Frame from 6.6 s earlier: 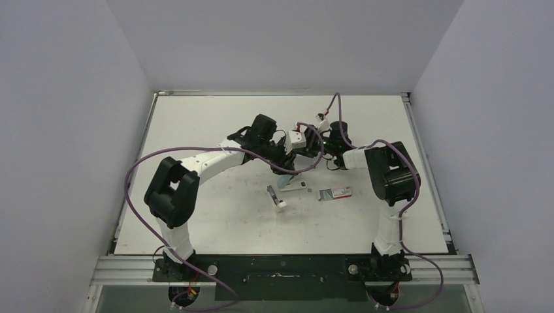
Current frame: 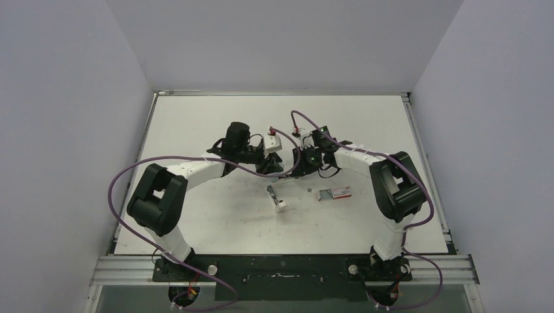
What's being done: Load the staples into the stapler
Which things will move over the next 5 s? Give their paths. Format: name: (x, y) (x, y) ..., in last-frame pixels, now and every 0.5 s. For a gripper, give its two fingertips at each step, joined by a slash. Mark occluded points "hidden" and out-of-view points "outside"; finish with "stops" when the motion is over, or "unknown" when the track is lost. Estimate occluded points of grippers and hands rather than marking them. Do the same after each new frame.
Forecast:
robot's left gripper: (282, 162)/(284, 168) (273, 163)/(274, 170) (264, 166)/(264, 173) (259, 169)/(258, 176) (259, 170)/(258, 177) (259, 170)/(256, 174) (258, 171)/(256, 174) (264, 171)/(262, 177) (268, 171)/(265, 188) (272, 161)/(276, 182) (277, 160)/(286, 176)

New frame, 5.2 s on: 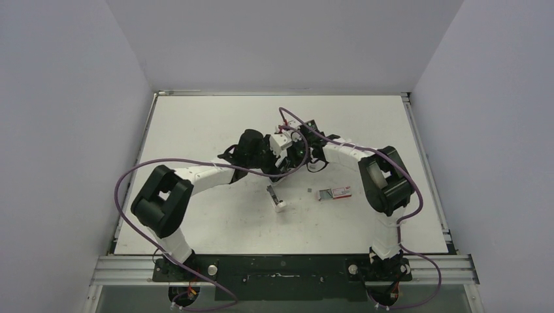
robot's left gripper: (278, 158)/(289, 173) (282, 161)/(290, 170) (282, 161)/(285, 167) (267, 158)/(269, 165) (258, 164)/(260, 171) (264, 163)/(266, 170) (272, 159)/(276, 166) (278, 154)/(283, 161) (278, 154)/(282, 161) (278, 155)/(281, 161) (268, 154)/(271, 159)

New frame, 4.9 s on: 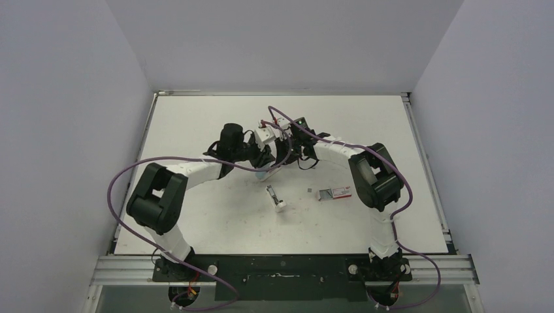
robot's left gripper: (272, 153)/(275, 159) (262, 156)/(265, 162) (253, 163)/(256, 169) (250, 170)/(252, 175) (253, 173)/(255, 178) (255, 173)/(257, 179) (256, 173)/(258, 178) (256, 173)/(259, 178) (258, 171)/(260, 176) (265, 168)/(268, 173) (269, 165)/(273, 172)

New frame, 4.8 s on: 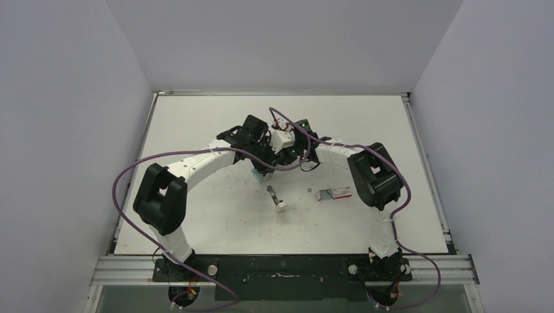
light blue stapler: (266, 169) (265, 169) (265, 170) (264, 173) (263, 175) (263, 176) (262, 176) (261, 176) (259, 176) stops
robot's left gripper: (270, 165)/(274, 171) (262, 156)/(268, 166) (257, 148)/(264, 159) (249, 144)/(257, 155) (251, 161)/(262, 172) (265, 160)/(276, 172) (264, 165)/(272, 173) (260, 165)/(264, 170) (248, 171)/(252, 177) (245, 173)/(248, 180) (242, 176)/(245, 183)
robot's right gripper: (273, 164)/(274, 163) (272, 167)/(274, 165) (271, 169)/(274, 167) (269, 170)/(272, 169) (266, 172)/(269, 170) stops

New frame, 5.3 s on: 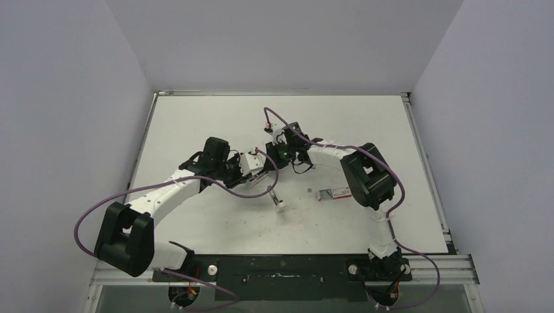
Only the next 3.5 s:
robot's left gripper: (242, 177)/(244, 184) (243, 176)/(245, 183) (246, 178)/(251, 188) (252, 169)/(261, 181) (258, 161)/(268, 173) (261, 164)/(264, 167) (241, 170)/(245, 175) (238, 174)/(241, 180)

